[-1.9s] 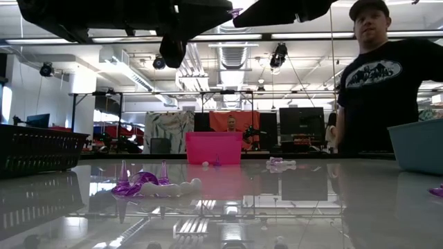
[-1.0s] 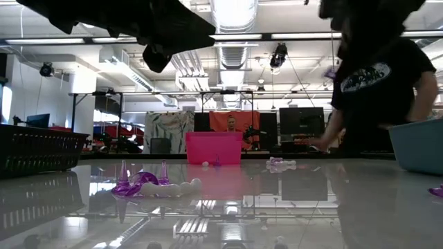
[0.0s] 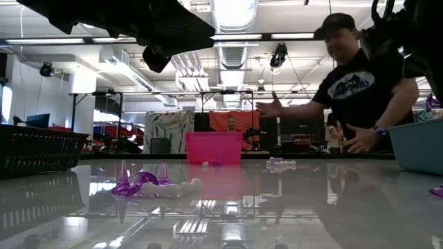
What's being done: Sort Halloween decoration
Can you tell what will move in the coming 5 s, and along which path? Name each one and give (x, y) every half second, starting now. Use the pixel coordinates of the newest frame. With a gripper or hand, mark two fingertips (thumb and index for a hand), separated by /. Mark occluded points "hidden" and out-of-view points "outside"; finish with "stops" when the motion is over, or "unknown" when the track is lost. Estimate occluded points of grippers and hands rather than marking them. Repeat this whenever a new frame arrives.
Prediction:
hand on the left: (273, 93)/(256, 104) (314, 133)/(308, 139) outside outside outside outside outside outside outside outside (315, 146)/(310, 149)
hand on the right: (347, 124)/(343, 144) (363, 140)/(358, 150) (348, 149)/(346, 154) outside outside outside outside outside outside outside (328, 45)/(333, 37)
robot's left gripper: (212, 43)/(213, 35) (212, 43)/(213, 35) (212, 45)/(212, 37) (194, 88)/(196, 84) (188, 94)/(190, 90) (181, 99)/(183, 97) (177, 70)/(178, 67) (174, 64)/(175, 60) (173, 68)/(174, 65) stops
robot's right gripper: outside (442, 105)/(440, 107) (433, 92)/(431, 95) (375, 69)/(377, 72) (340, 88)/(343, 90) (303, 126)/(302, 125) (293, 152)/(291, 151) (287, 156)/(285, 155) (289, 161)/(288, 159) (285, 143)/(287, 142) (294, 153)/(292, 152)

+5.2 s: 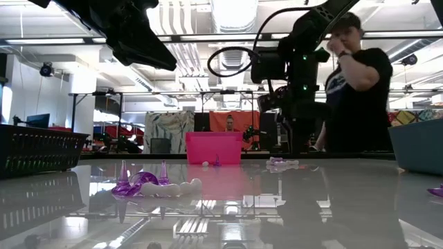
white plastic fangs: (291, 163) (282, 150) (272, 137) (226, 103) hidden hidden hidden hidden hidden hidden hidden
hand on the left: (315, 146)/(310, 149) (331, 147)/(327, 151) (347, 148)/(344, 153) (354, 149)/(352, 154) outside outside outside outside outside outside outside
robot's left gripper: (174, 68)/(174, 64) (175, 65)/(176, 62) (174, 62)/(175, 57) (161, 28)/(160, 21) (155, 23)/(154, 16) (155, 26)/(154, 19) (153, 29)/(153, 23) (150, 32)/(149, 25) (145, 41)/(144, 31) (72, 62)/(61, 56) outside
robot's right gripper: (295, 156)/(293, 156) (295, 161)/(294, 161) (282, 143)/(282, 143) (226, 105)/(226, 105) (210, 112)/(210, 112) (209, 111)/(212, 111) (215, 84)/(219, 87) (246, 57)/(246, 64) (368, 37)/(358, 49) (431, 7)/(411, 25) (406, 14)/(394, 25)

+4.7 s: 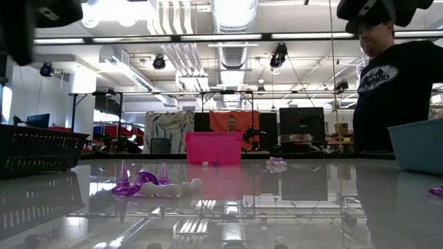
green plastic toy: hidden hidden hidden hidden hidden hidden hidden (19, 54) (43, 122) hidden hidden
robot's left gripper: (23, 63)/outside outside outside outside outside outside outside (3, 57)/(3, 57) (30, 123)/(30, 123) (38, 124)/(34, 125) (114, 9)/(114, 5)
robot's right gripper: (420, 8)/(404, 22) (400, 4)/(389, 16) (399, 3)/(387, 15) (397, 2)/(386, 14) outside/(383, 10) outside/(382, 9) outside/(380, 7) outside outside outside outside/(278, 3)

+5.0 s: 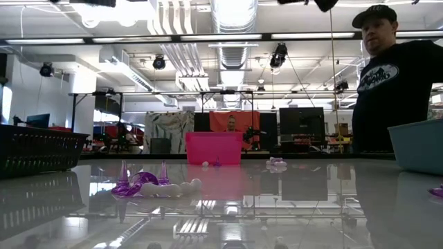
purple plastic ring: (276, 160) (276, 160) (276, 160) (276, 160) (276, 160) (276, 160) (276, 160) (277, 161) (278, 161) (278, 161) (280, 151)
robot's left gripper: (114, 9)/(114, 5) outside (135, 21)/(131, 17) (136, 16)/(133, 12) (137, 20)/(135, 17) (138, 23)/(136, 20) stops
robot's right gripper: outside/(278, 3) (267, 57)/(270, 60) (270, 88)/(273, 89) (266, 118)/(268, 120) (274, 144)/(280, 145) (277, 150)/(283, 151) (277, 150)/(281, 150) (276, 160)/(280, 159) stops

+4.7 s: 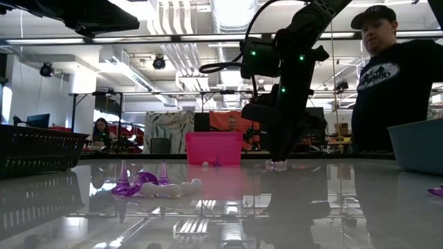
purple plastic ring: (278, 161) (281, 144) (285, 127) (289, 109) hidden hidden hidden hidden hidden hidden hidden
robot's left gripper: (138, 24)/(136, 21) (137, 24)/(136, 21) (137, 24)/(136, 21) (138, 24)/(136, 20) (139, 19)/(137, 15) (139, 19)/(138, 14) (141, 19)/(140, 15) (144, 22)/(143, 18) (145, 19)/(144, 14) (145, 14)/(145, 9) (147, 12)/(147, 6)
robot's right gripper: (277, 160)/(280, 159) (278, 158)/(278, 158) (271, 133)/(271, 133) (296, 106)/(296, 107) (329, 57)/(329, 57) (408, 43)/(408, 43) outside outside (435, 86)/(438, 87) (285, 32)/(286, 34) (266, 23)/(268, 26)

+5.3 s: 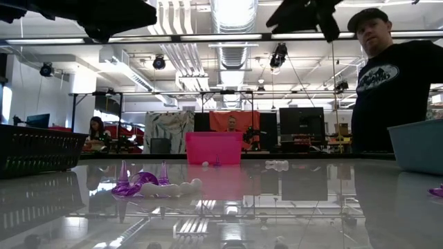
robot's left gripper: (155, 18)/(155, 12) (168, 0)/outside (169, 2)/outside outside outside outside outside outside outside outside (156, 1)/outside
robot's right gripper: (268, 27)/(272, 32) (266, 79)/(269, 80) (277, 137)/(281, 138) (284, 156)/(289, 157) (282, 160)/(287, 160) (280, 160)/(284, 160) (282, 165)/(282, 165) (279, 151)/(279, 151) (251, 106)/(251, 106) (226, 112)/(226, 112) (219, 120)/(220, 120)

